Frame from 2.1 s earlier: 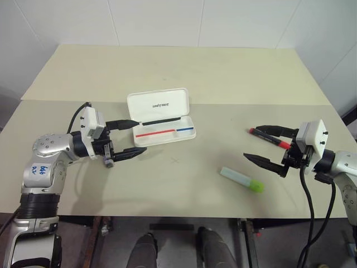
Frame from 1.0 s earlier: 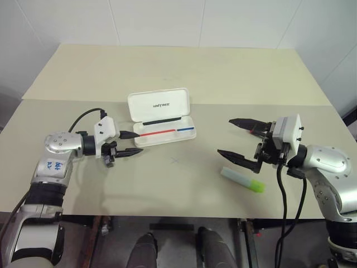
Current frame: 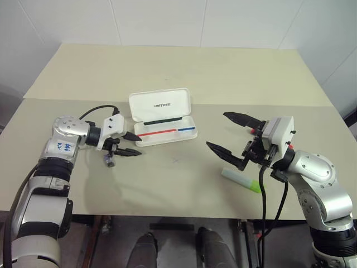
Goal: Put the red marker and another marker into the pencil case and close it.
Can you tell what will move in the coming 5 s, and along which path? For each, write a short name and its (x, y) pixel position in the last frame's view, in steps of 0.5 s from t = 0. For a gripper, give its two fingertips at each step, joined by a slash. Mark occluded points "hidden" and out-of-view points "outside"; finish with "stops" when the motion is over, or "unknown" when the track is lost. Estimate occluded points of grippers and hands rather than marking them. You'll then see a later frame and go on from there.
white pencil case: (162, 117) (162, 117) (163, 118) (171, 126) (185, 139) (183, 143) (183, 142) (183, 142) (182, 142) (178, 143) (176, 143)
black marker with red cap: (270, 138) (270, 138) (270, 138) (270, 138) (270, 138) (270, 138) (270, 138) (270, 138) (269, 138) (266, 136) (263, 135)
left gripper: (142, 140)/(142, 154) (145, 142)/(145, 154) (147, 144)/(146, 153) (150, 149)/(151, 153) (162, 162)/(163, 166) (162, 168)/(162, 172) (164, 162)/(164, 171) (164, 139)/(164, 160) (163, 111)/(164, 140) (169, 99)/(170, 130) (163, 98)/(165, 130)
right gripper: (223, 114)/(206, 142) (223, 111)/(205, 140) (222, 104)/(204, 134) (223, 101)/(204, 132) (225, 107)/(209, 138) (228, 109)/(210, 139) (228, 110)/(210, 139) (245, 110)/(227, 136) (273, 114)/(256, 134) (276, 126)/(266, 143) (273, 135)/(263, 149)

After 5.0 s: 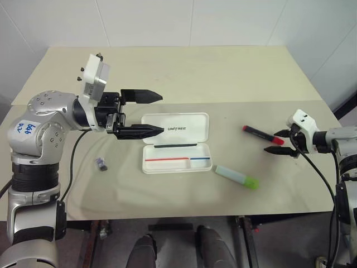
black marker with red cap: (263, 135) (246, 137) (225, 140) (197, 145) (171, 151) (172, 154) (174, 155) (178, 154) stops
translucent marker with green cap: (237, 177) (236, 177) (235, 176) (235, 176) (235, 176) (235, 176) (236, 176) (240, 178) (240, 178) (240, 178) (242, 171)
left gripper: (163, 98)/(165, 130) (155, 109)/(156, 140) (146, 123)/(147, 151) (138, 133)/(140, 160) (131, 138)/(136, 164) (131, 137)/(137, 162) (132, 135)/(138, 161) (136, 138)/(141, 164) (148, 149)/(150, 177) (154, 150)/(153, 179) (154, 147)/(153, 176)
right gripper: (273, 135)/(263, 149) (257, 138)/(250, 149) (236, 139)/(233, 149) (208, 143)/(206, 152) (181, 147)/(180, 155) (174, 138)/(175, 154) (175, 129)/(177, 152) (213, 136)/(209, 160) (252, 166)/(243, 187) (252, 165)/(244, 184) (251, 170)/(245, 179)

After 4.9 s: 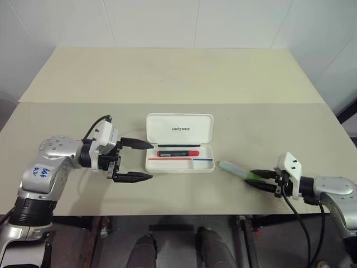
translucent marker with green cap: (241, 172) (245, 166) (215, 139) (185, 150) (167, 161) stops
left gripper: (154, 147)/(153, 176) (153, 146)/(152, 175) (141, 140)/(143, 169) (133, 144)/(137, 172) (129, 146)/(133, 174) (129, 146)/(133, 173) (129, 145)/(133, 171) (130, 143)/(134, 170) (130, 143)/(134, 170) (129, 145)/(134, 171) (99, 133)/(123, 143)
right gripper: (249, 171)/(244, 180) (255, 166)/(250, 175) (225, 136)/(222, 148) (195, 146)/(192, 158) (177, 155)/(175, 167) (177, 158)/(174, 170) (176, 156)/(174, 169) (175, 152)/(175, 170) (171, 147)/(171, 166) (201, 139)/(198, 167) (240, 128)/(232, 155)

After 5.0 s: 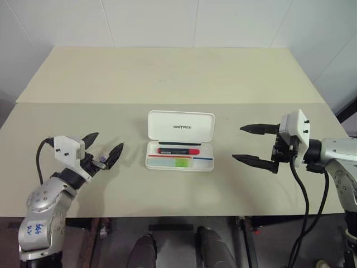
small purple eraser: (104, 163) (108, 160) (108, 160) (115, 149) (127, 131) (157, 131) (186, 146) (203, 155) (205, 157) (208, 159) (208, 160)
left gripper: (99, 133)/(123, 143) (80, 164)/(109, 162) (92, 159)/(118, 159) (109, 151)/(123, 150) (123, 132)/(133, 134) (153, 131)/(160, 135) (183, 143)/(187, 150) (199, 152)/(203, 160) (202, 154)/(205, 161) (205, 155)/(208, 162) (207, 149)/(210, 162)
right gripper: (240, 128)/(232, 155) (227, 126)/(221, 154) (226, 127)/(220, 154) (228, 127)/(222, 156) (233, 131)/(225, 159) (241, 136)/(232, 164) (252, 137)/(238, 164) (256, 137)/(240, 164) (256, 136)/(240, 163) (257, 135)/(239, 162) (255, 134)/(237, 160)

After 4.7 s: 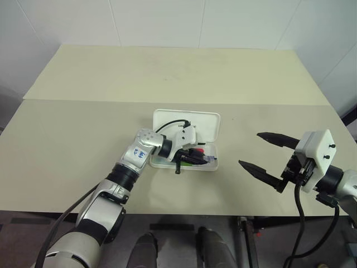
white pencil case: (185, 140) (185, 140) (185, 140) (185, 140) (185, 140) (185, 140) (185, 140) (186, 144) (185, 155) stops
left gripper: (205, 155)/(208, 162) (208, 145)/(211, 162) (198, 135)/(203, 159) (149, 123)/(156, 143) (138, 119)/(143, 127) (139, 112)/(141, 114) (154, 116)/(156, 119) (158, 119)/(159, 122) (166, 139)/(167, 142) (173, 157)/(174, 160) (177, 152)/(178, 155)
right gripper: (257, 134)/(238, 161) (254, 133)/(236, 160) (251, 133)/(234, 159) (247, 130)/(234, 157) (246, 126)/(234, 153) (247, 125)/(235, 152) (247, 124)/(234, 150) (247, 125)/(233, 151) (246, 124)/(232, 150) (246, 123)/(230, 149) (244, 124)/(228, 149)

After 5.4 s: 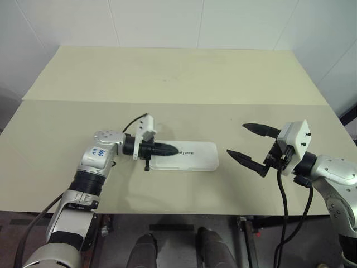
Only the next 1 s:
left gripper: (178, 150)/(179, 152) (147, 125)/(148, 131) (136, 122)/(144, 145)

